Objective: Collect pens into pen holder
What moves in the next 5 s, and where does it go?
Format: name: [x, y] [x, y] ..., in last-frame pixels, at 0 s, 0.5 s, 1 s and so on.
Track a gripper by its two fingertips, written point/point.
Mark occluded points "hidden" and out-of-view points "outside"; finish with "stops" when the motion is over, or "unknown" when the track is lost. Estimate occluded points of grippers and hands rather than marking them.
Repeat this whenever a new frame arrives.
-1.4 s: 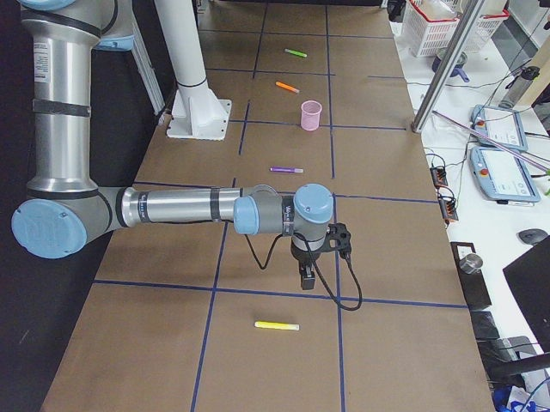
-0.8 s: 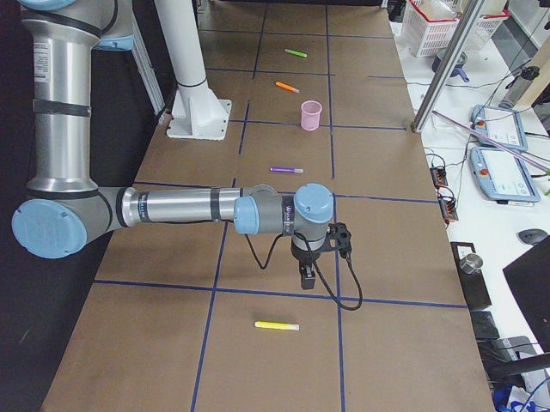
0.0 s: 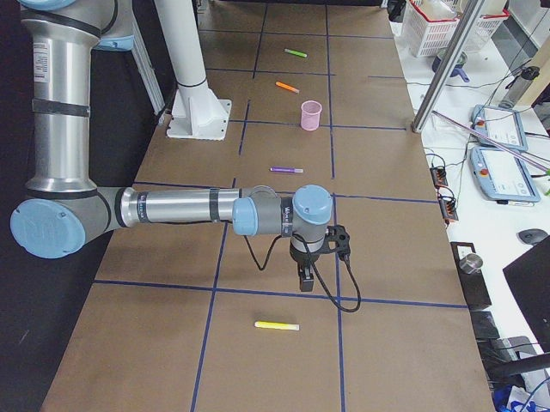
robot's left gripper: outside outside/[311, 5] [320, 16]/[316, 23] [317, 28]/[311, 35] [313, 37]/[306, 44] [312, 45]/[305, 51] [309, 49]/[302, 55] stops
robot's right gripper: [299, 259]/[303, 287] [294, 264]/[298, 293] [288, 279]/[290, 308] [285, 298]/[288, 327] [280, 301]/[283, 331] [279, 303]/[283, 332] [280, 303]/[283, 332] [280, 302]/[283, 332] [280, 302]/[283, 332] [278, 305]/[280, 334] [282, 308]/[285, 337]

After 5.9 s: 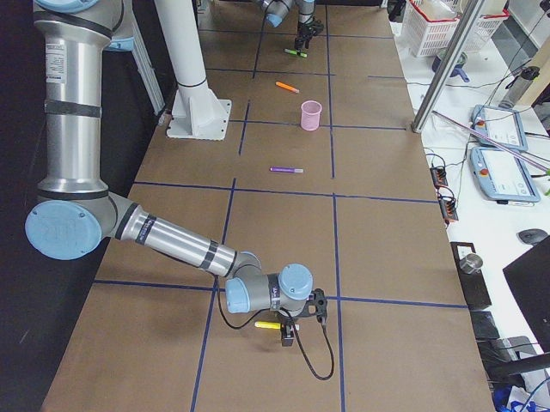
green pen: [296, 52] [296, 52] [297, 51] [298, 50] [302, 50] [313, 53] [322, 59] [326, 74] [327, 88] [324, 100] [320, 106]
robot's left gripper: [305, 50]/[297, 56] [303, 52]/[298, 56] [301, 54]/[300, 56] [301, 55]/[300, 56] [307, 50]/[306, 51] [325, 50]/[324, 51] [328, 60]/[326, 61] [332, 76]/[330, 77] [339, 86]/[337, 87] [332, 99]/[331, 100] [324, 105]/[323, 106]

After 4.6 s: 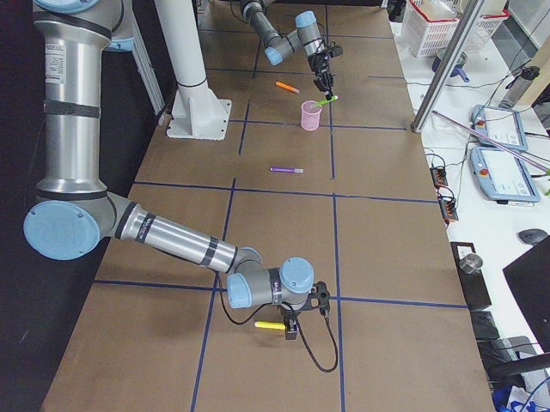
green pen: [323, 102] [319, 106] [315, 110] [312, 114] [312, 114] [312, 114] [312, 114] [312, 114] [312, 114] [312, 114] hidden
yellow pen: [277, 325] [277, 325] [277, 325] [277, 325] [277, 325] [277, 325] [277, 324] [278, 322] [302, 291] [330, 238] [339, 200]
robot's left gripper: [330, 101]/[329, 102] [324, 105]/[323, 106] [324, 106]/[322, 107] [326, 101]/[318, 106] [331, 94]/[324, 100] [333, 81]/[329, 87] [332, 73]/[330, 78] [329, 70]/[328, 75] [325, 69]/[322, 75] [313, 72]/[305, 79] [309, 68]/[298, 76]
robot's right gripper: [285, 304]/[288, 332] [285, 304]/[287, 333] [284, 305]/[287, 333] [284, 305]/[287, 333] [284, 305]/[286, 334] [283, 308]/[285, 334] [282, 321]/[283, 326] [283, 320]/[283, 325] [307, 290]/[308, 294] [336, 232]/[338, 237] [347, 186]/[349, 190]

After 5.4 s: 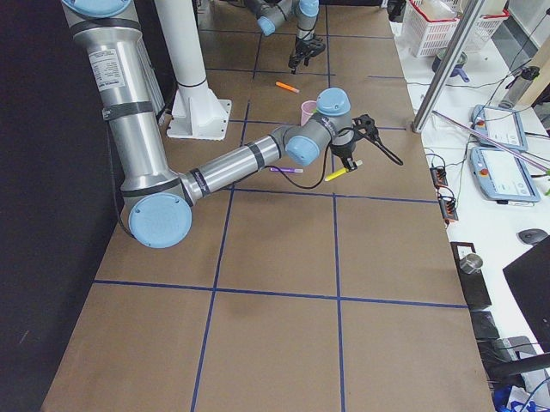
yellow pen: [343, 171] [336, 148] [330, 126] [323, 103] [322, 99] [320, 96] [318, 95] [316, 103] [313, 110] stops
robot's left gripper: [304, 68]/[292, 75] [301, 77]/[290, 84] [302, 82]/[290, 89] [299, 84]/[288, 91] stops
robot's right gripper: [347, 166]/[349, 170] [346, 135]/[348, 138] [339, 117]/[341, 120] [327, 100]/[329, 103] [316, 92]/[317, 95] [317, 89]/[319, 91] [324, 91]/[325, 93] [324, 97]/[326, 99] [322, 98]/[324, 101] [321, 90]/[325, 101] [327, 84]/[333, 99]

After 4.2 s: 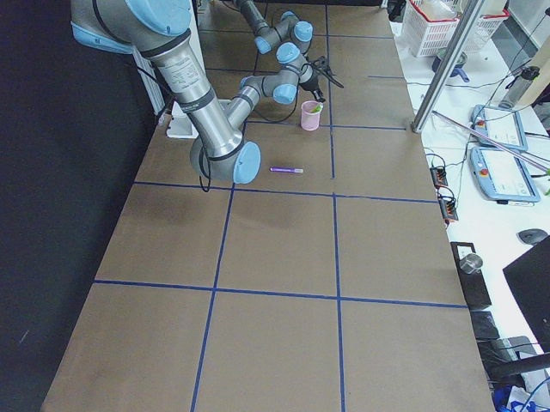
orange pen: hidden hidden [287, 87] [288, 86] [289, 86] [302, 73] [313, 64] [322, 60] [331, 56] [333, 63] [333, 73]
robot's left gripper: [296, 86]/[285, 92] [296, 86]/[285, 92] [296, 86]/[285, 93] [294, 88]/[287, 93] [292, 90]/[290, 91] [302, 79]/[300, 81] [320, 63]/[318, 65] [329, 58]/[328, 59] [336, 55]/[335, 57] [340, 56]/[338, 58] [338, 66]/[337, 67]
robot's right gripper: [321, 96]/[324, 101] [323, 84]/[328, 98] [330, 90]/[335, 106] [328, 118]/[334, 134] [326, 133]/[331, 149] [320, 140]/[324, 156] [310, 147]/[313, 162] [305, 151]/[307, 167] [297, 158]/[298, 173] stops

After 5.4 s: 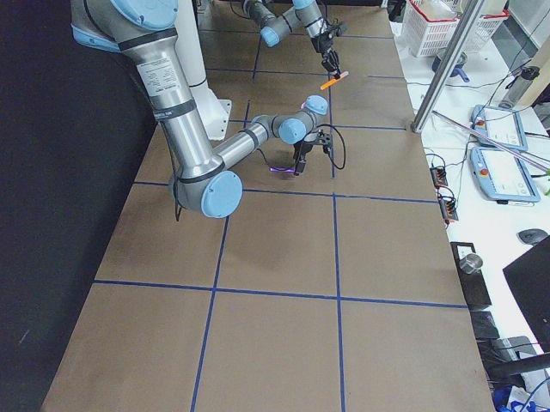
orange pen: [334, 81] [328, 91] hidden hidden hidden hidden hidden hidden hidden hidden hidden
purple pen: [286, 170] [286, 170] [286, 170] [286, 170] [286, 170] [286, 170] [286, 170] [286, 170] [286, 169] [290, 166] [297, 160]
robot's left gripper: [339, 79]/[338, 81] [334, 91]/[333, 92] [324, 99]/[323, 100] [318, 103]/[317, 104] [317, 103]/[316, 105] [319, 99]/[313, 104] [321, 95]/[314, 102] [324, 85]/[319, 93] [333, 67]/[329, 75] [345, 40]/[342, 47] [349, 18]/[345, 25]
robot's right gripper: [295, 159]/[295, 175] [295, 160]/[295, 175] [295, 159]/[296, 175] [295, 159]/[296, 174] [295, 159]/[296, 174] [295, 159]/[296, 174] [295, 159]/[296, 174] [295, 160]/[296, 174] [295, 166]/[295, 173] [295, 169]/[295, 172] [304, 162]/[304, 165]

